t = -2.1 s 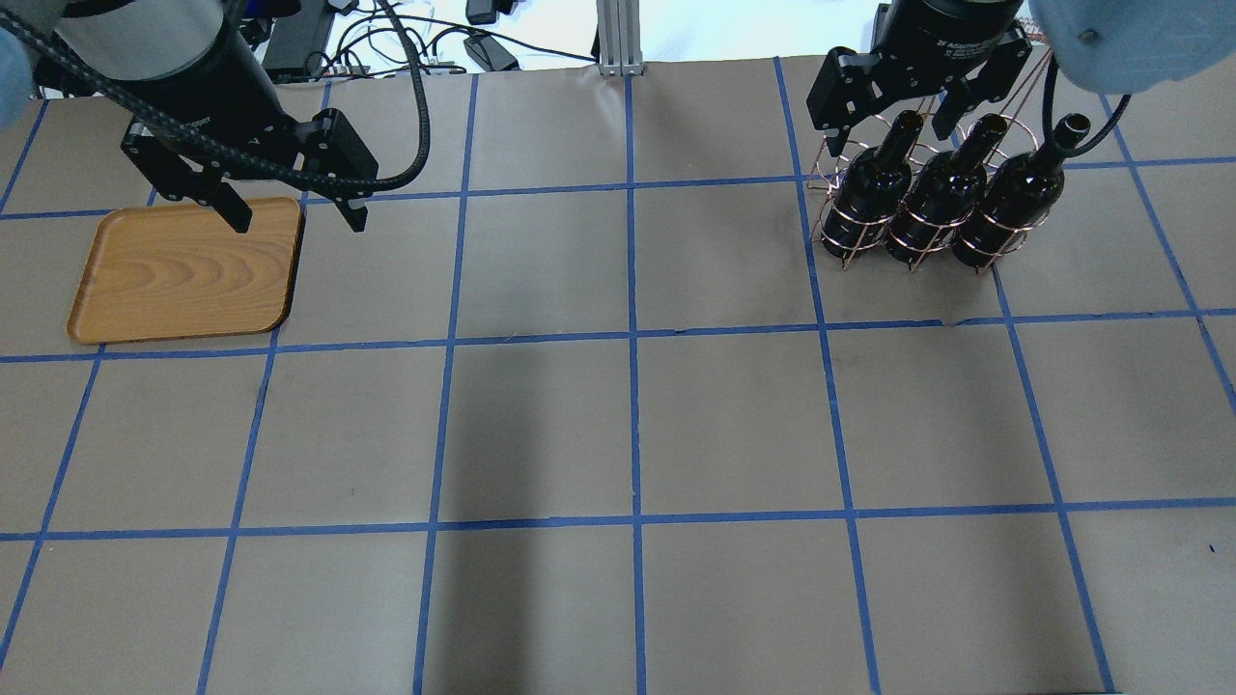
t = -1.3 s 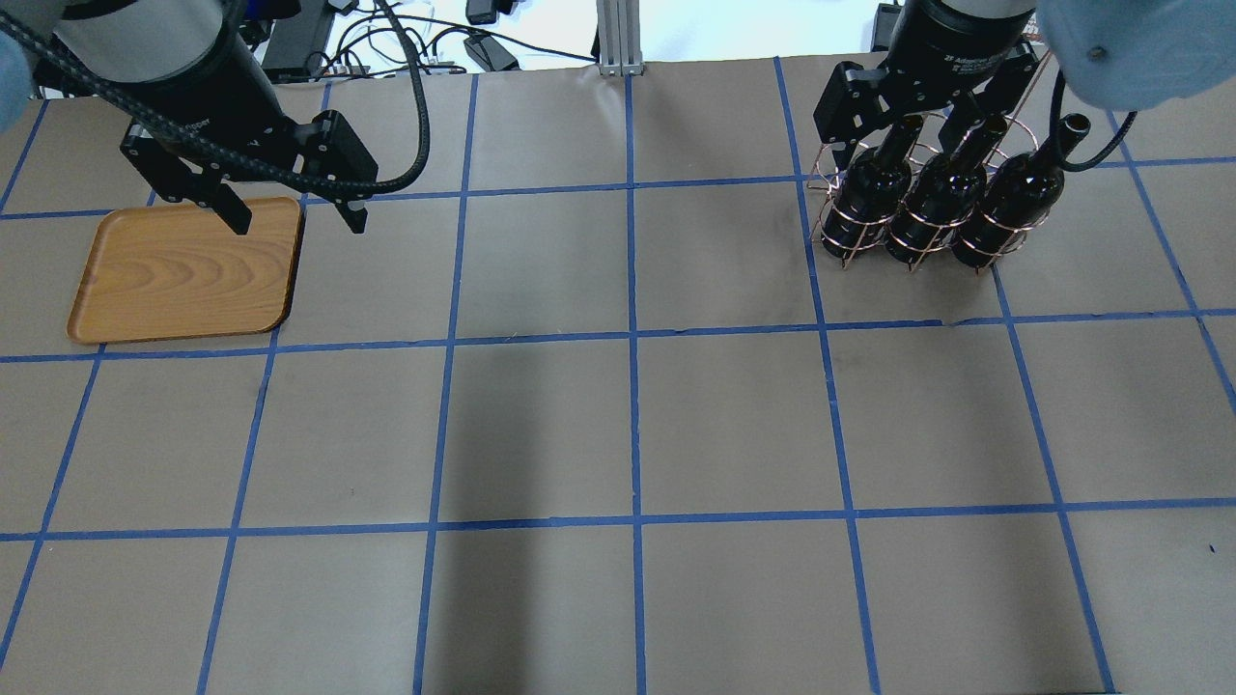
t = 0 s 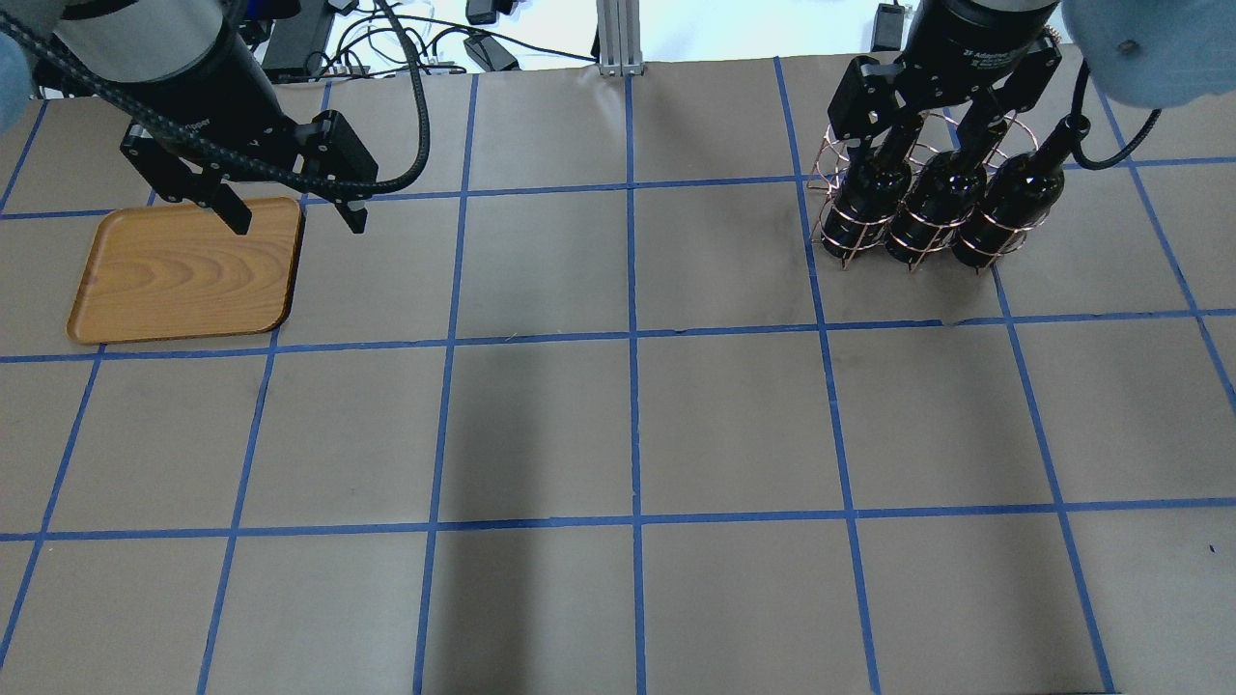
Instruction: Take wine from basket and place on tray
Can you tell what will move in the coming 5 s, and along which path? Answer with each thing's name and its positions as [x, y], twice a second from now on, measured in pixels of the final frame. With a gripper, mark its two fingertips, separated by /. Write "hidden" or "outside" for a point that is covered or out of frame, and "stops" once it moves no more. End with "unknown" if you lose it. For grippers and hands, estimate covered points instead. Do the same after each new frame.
robot's right gripper: [862, 155]/[965, 140] [888, 149]/[993, 135] [948, 125]/[1052, 109] [976, 109]/[1066, 91] [955, 119]/[1026, 106] [944, 132]/[1008, 121] [945, 144]/[1007, 132] [952, 156]/[998, 148] [955, 159]/[1002, 150] [952, 155]/[996, 147] [963, 155]/[992, 150]

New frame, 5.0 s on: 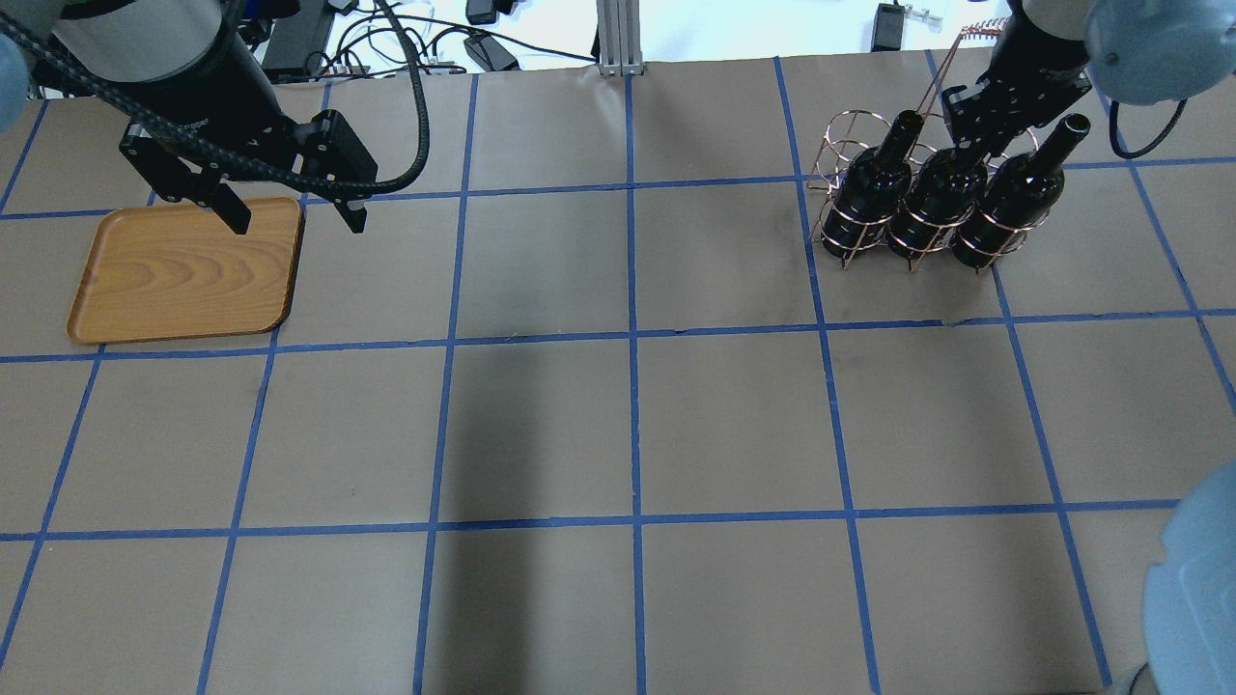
dark wine bottle: [944, 191] [948, 183] [974, 159] [990, 174] [913, 199] [784, 223] [660, 264] [557, 309] [508, 323] [484, 328] [476, 339]
robot's left gripper: [248, 224]/[355, 222] [248, 224]/[355, 222] [248, 224]/[355, 222] [248, 224]/[355, 222] [243, 221]/[350, 221] [221, 205]/[330, 208] [183, 191]/[293, 191] [189, 206]/[299, 202] stops
robot's right gripper: [964, 154]/[992, 149] [968, 139]/[997, 134] [1003, 112]/[1035, 106] [1041, 123]/[1079, 116] [956, 147]/[993, 143] [774, 182]/[809, 180] [636, 232]/[669, 231] [536, 283]/[569, 283] [471, 309]/[502, 308] [459, 308]/[490, 307] [448, 324]/[479, 323]

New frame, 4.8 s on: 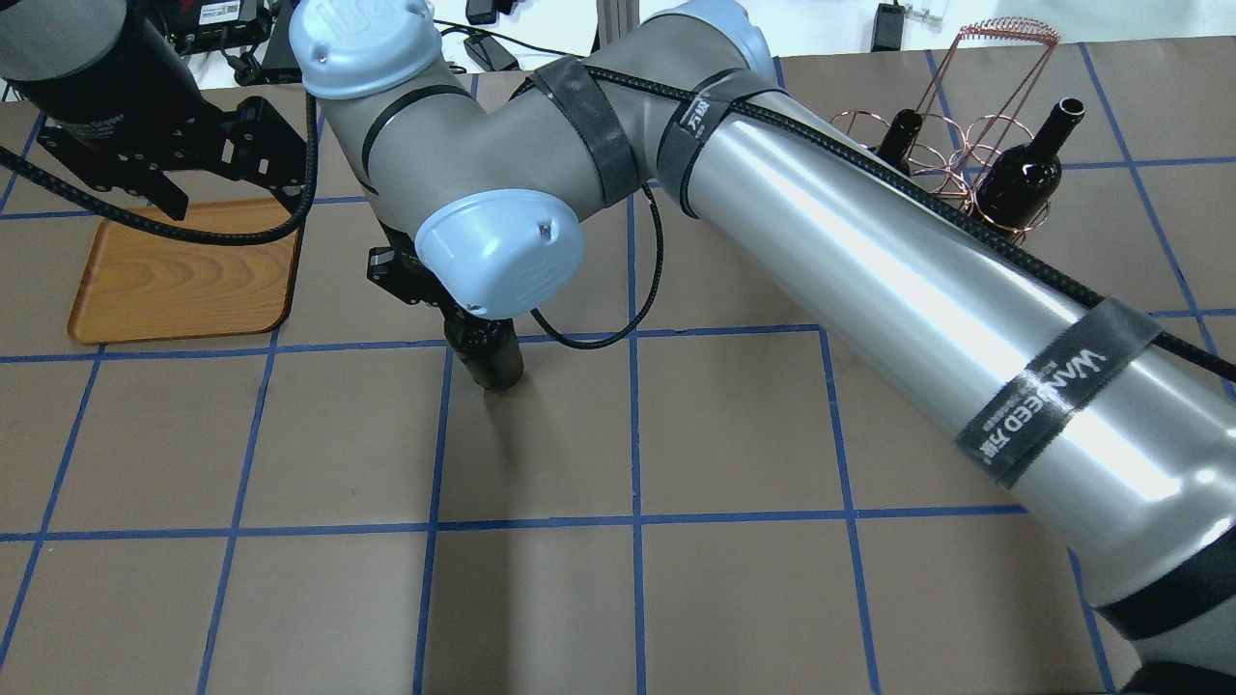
robot's left gripper: [186, 209]/[296, 205] [186, 210]/[296, 207] [187, 212]/[297, 208] [190, 214]/[300, 210] [232, 232]/[340, 221] [364, 276]/[461, 265] [385, 294]/[476, 283] [392, 292]/[478, 280] [398, 300]/[480, 288] [412, 312]/[476, 301] [435, 311]/[467, 306]
robot's right gripper: [454, 314]/[485, 313] [445, 329]/[477, 329] [408, 311]/[500, 310] [478, 269]/[573, 264] [639, 184]/[737, 177] [798, 128]/[893, 116] [842, 139]/[937, 129] [844, 152]/[940, 143] [848, 155]/[945, 144] [850, 154]/[948, 143] [862, 153]/[962, 141]

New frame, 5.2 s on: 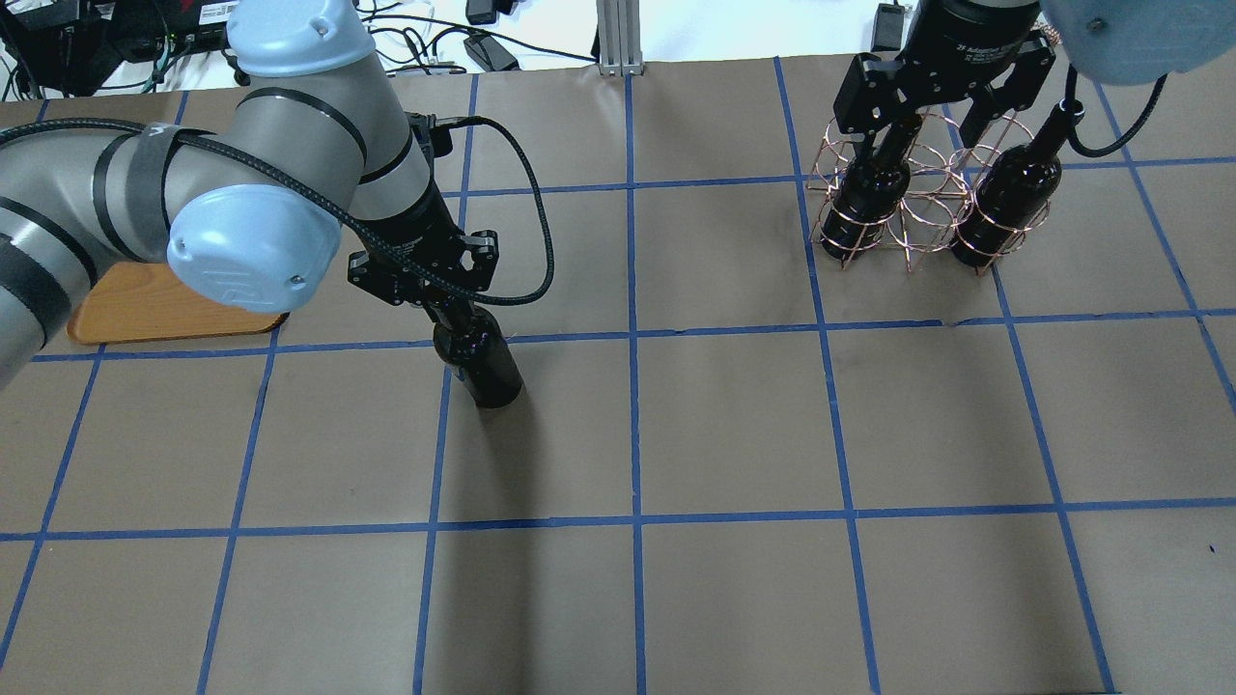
dark wine bottle: [473, 347] [341, 302] [210, 256] [144, 231] [151, 229] stops
robot's left gripper: [429, 307]/[458, 302] [308, 240]/[340, 236] [102, 203]/[132, 202] [66, 173]/[94, 174] [78, 180]/[104, 179] [81, 185]/[107, 185] [66, 181]/[118, 179] [32, 150]/[111, 148] [157, 121]/[248, 118] [290, 182]/[391, 180] [288, 195]/[392, 195]
robot's right gripper: [865, 154]/[965, 141] [871, 156]/[971, 141] [875, 149]/[977, 134] [879, 145]/[984, 129] [879, 147]/[984, 132] [877, 171]/[980, 156] [868, 189]/[970, 176] [854, 187]/[955, 179] [866, 184]/[972, 176] [872, 180]/[981, 175] [868, 187]/[973, 181]

